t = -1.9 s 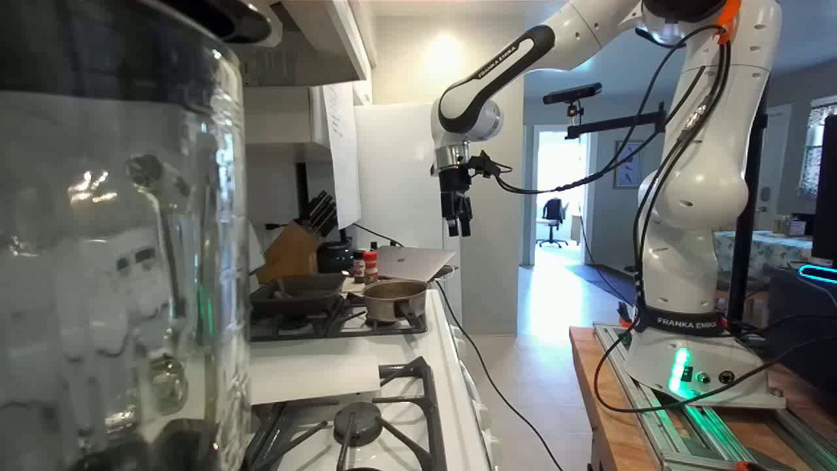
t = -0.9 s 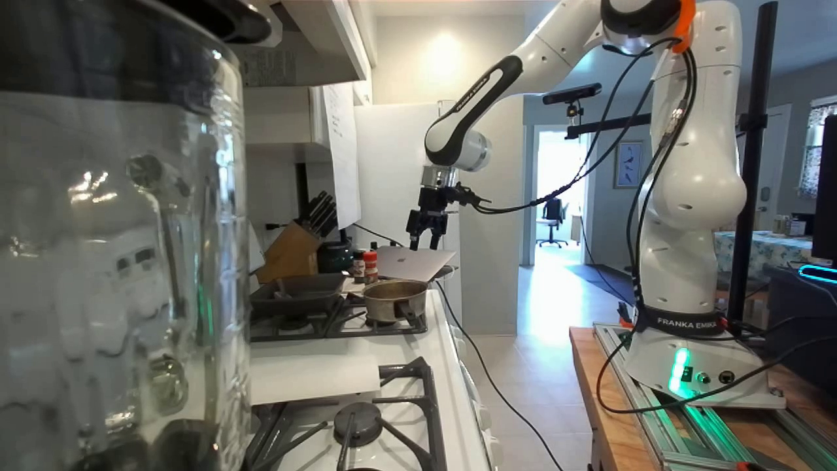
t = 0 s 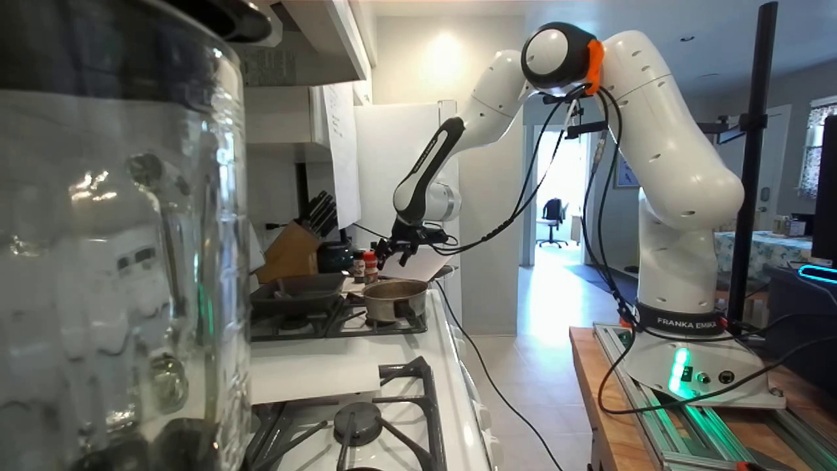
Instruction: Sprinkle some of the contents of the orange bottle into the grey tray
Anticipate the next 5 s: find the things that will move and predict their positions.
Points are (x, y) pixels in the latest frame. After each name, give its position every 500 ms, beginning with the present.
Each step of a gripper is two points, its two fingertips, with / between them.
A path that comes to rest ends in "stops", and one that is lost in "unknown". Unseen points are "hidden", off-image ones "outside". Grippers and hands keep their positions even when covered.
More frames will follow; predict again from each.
spice bottle with orange-red cap: (371, 267) (371, 267) (371, 267) (371, 267) (371, 267) (371, 267) (370, 268) (370, 267) (376, 256) (381, 239) (380, 231)
gripper: (401, 265)/(380, 268) (393, 267)/(373, 272) (391, 267)/(371, 272) (390, 266)/(370, 271) (385, 267)/(365, 271) (382, 270)/(362, 274) (379, 273)/(363, 277) (374, 275)/(363, 278) (379, 265)/(371, 270) (389, 239)/(385, 246) (381, 236)/(382, 244)

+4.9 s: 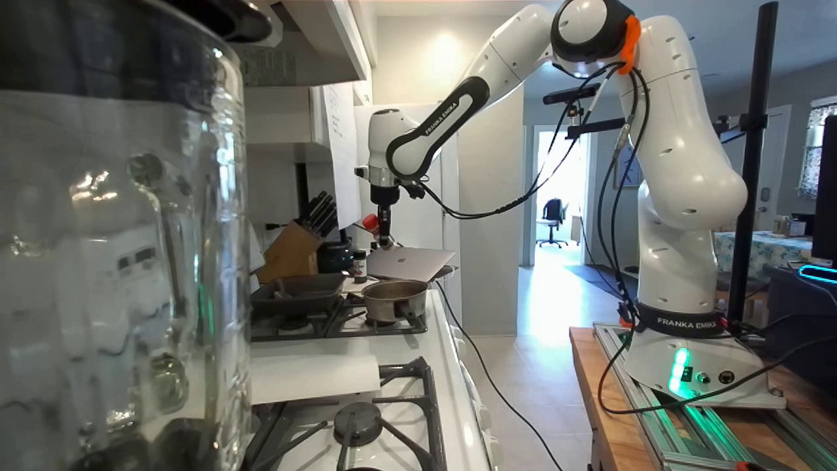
spice bottle with orange-red cap: (381, 232) (374, 228) (365, 226) (349, 225) (337, 222) (335, 217) hidden hidden hidden hidden hidden
gripper: (383, 236)/(383, 243) (373, 230)/(378, 238) (364, 224)/(374, 233) (340, 220)/(352, 228) (330, 217)/(343, 225) (325, 209)/(338, 217) (318, 191)/(332, 198) (307, 175)/(322, 182) stops

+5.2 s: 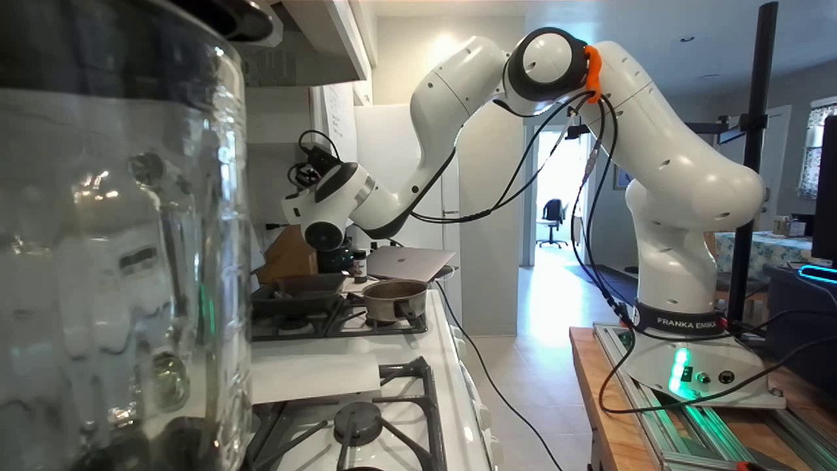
spice bottle with orange-red cap: hidden hidden hidden (340, 212) (341, 218) (347, 226) (353, 230) (357, 234) (359, 240) (362, 247) (370, 248)
gripper: (313, 169)/(328, 177) (312, 176)/(326, 184) (318, 199)/(332, 207) (336, 201)/(348, 210) (338, 213)/(347, 223) (346, 227)/(352, 236) (351, 230)/(355, 239) (356, 240)/(358, 249) (358, 245)/(360, 254) (359, 253)/(360, 260) (373, 255)/(371, 259)

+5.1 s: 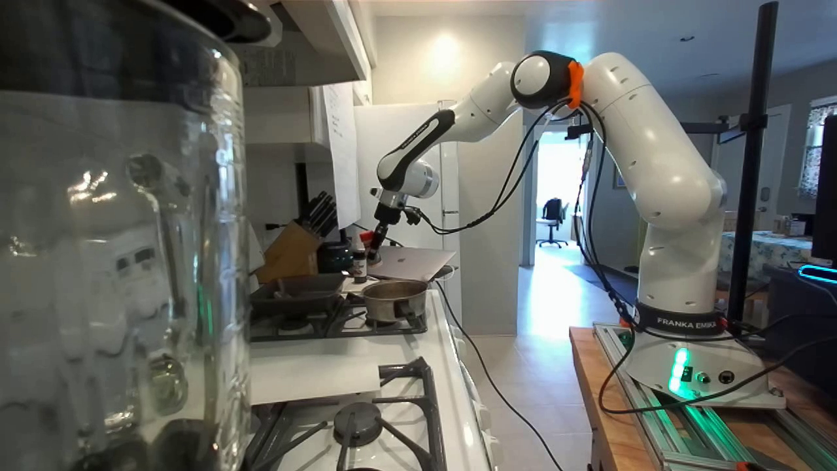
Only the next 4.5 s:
spice bottle with orange-red cap: (373, 247) (369, 253) (365, 260) (360, 262) (353, 264) (348, 266) stops
gripper: (374, 255)/(371, 259) (371, 262)/(367, 265) (368, 268)/(364, 270) (363, 273)/(360, 275) (352, 271)/(348, 273) (346, 276)/(342, 279) (346, 276)/(341, 279) (350, 270)/(342, 276) (356, 263)/(348, 268) (366, 235)/(348, 236)

